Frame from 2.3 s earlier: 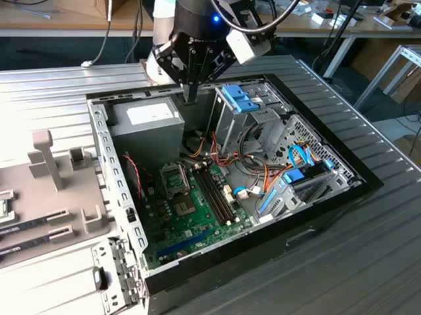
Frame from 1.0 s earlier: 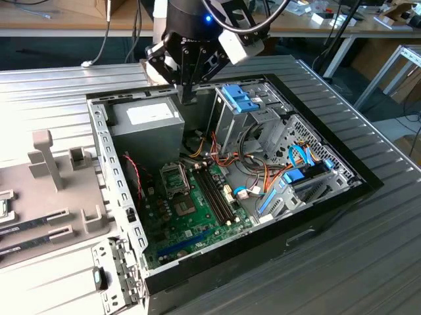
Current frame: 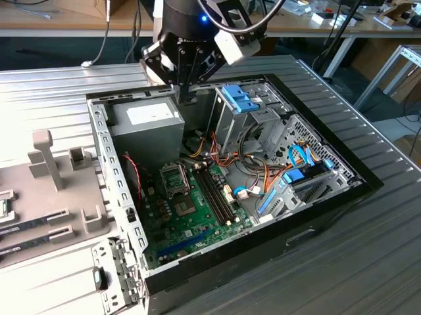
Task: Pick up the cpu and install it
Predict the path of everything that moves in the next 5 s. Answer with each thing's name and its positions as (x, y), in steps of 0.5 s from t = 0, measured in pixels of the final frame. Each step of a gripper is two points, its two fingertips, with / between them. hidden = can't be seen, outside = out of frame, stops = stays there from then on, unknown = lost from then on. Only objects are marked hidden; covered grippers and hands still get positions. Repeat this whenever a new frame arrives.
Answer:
gripper: (181, 100)/(181, 100) (179, 100)/(179, 100) (178, 100)/(177, 100) (176, 101)/(176, 101) (174, 101)/(174, 101) (172, 101)/(172, 101) (171, 101)/(171, 101) (169, 102)/(169, 102) (167, 102)/(167, 102) stops

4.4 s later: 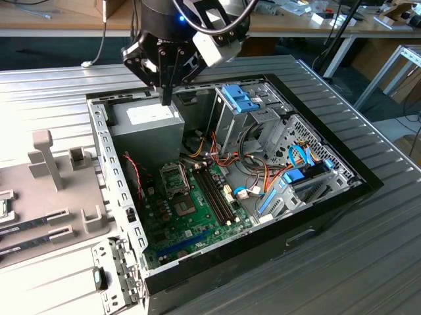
gripper: (166, 102)/(165, 102) (164, 102)/(164, 102) (163, 102)/(163, 102) (161, 103)/(161, 103) (160, 103)/(160, 103) (158, 103)/(158, 103) (157, 103)/(157, 103) (156, 104)/(156, 104) (154, 104)/(154, 104) stops

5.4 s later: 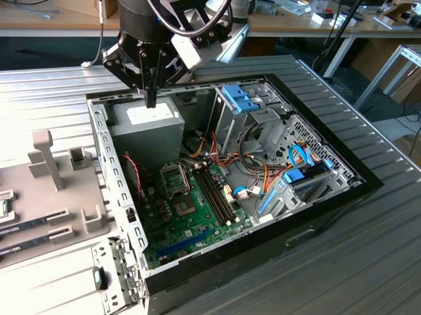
gripper: (151, 104)/(151, 104) (149, 105)/(149, 105) (148, 105)/(147, 105) (146, 105)/(146, 105) (145, 105)/(145, 105) (143, 105)/(143, 105) (142, 106)/(142, 106) (140, 106)/(140, 106) (139, 106)/(139, 106) stops

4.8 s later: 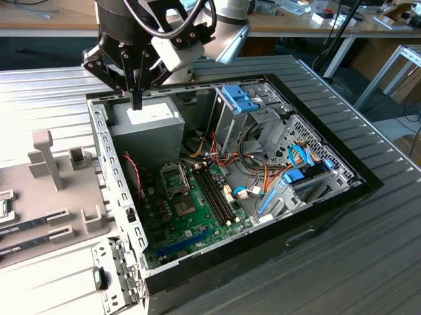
gripper: (137, 106)/(137, 106) (136, 107)/(136, 107) (134, 107)/(134, 107) (133, 107)/(132, 107) (131, 107)/(131, 107) (129, 108)/(129, 108) (127, 108)/(127, 108) (125, 108)/(125, 108) (123, 109)/(123, 109) stops

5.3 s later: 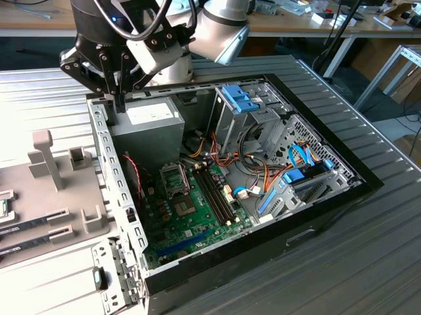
gripper: (120, 109)/(120, 109) (119, 109)/(119, 109) (119, 109)/(119, 109) (118, 109)/(118, 109) (115, 110)/(115, 110) (111, 110)/(111, 110) (108, 111)/(108, 111) (107, 111)/(107, 111) stops

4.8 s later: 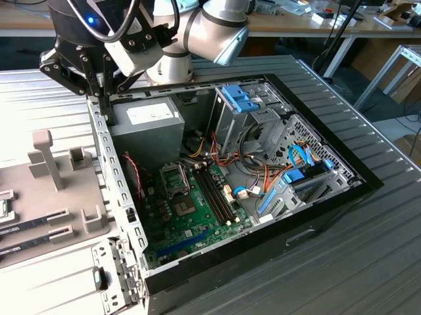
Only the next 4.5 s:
gripper: (106, 111)/(106, 111) (105, 111)/(105, 111) (104, 112)/(104, 112) (103, 112)/(103, 112) (102, 112)/(102, 112) (101, 112)/(101, 112) (100, 113)/(100, 113) stops

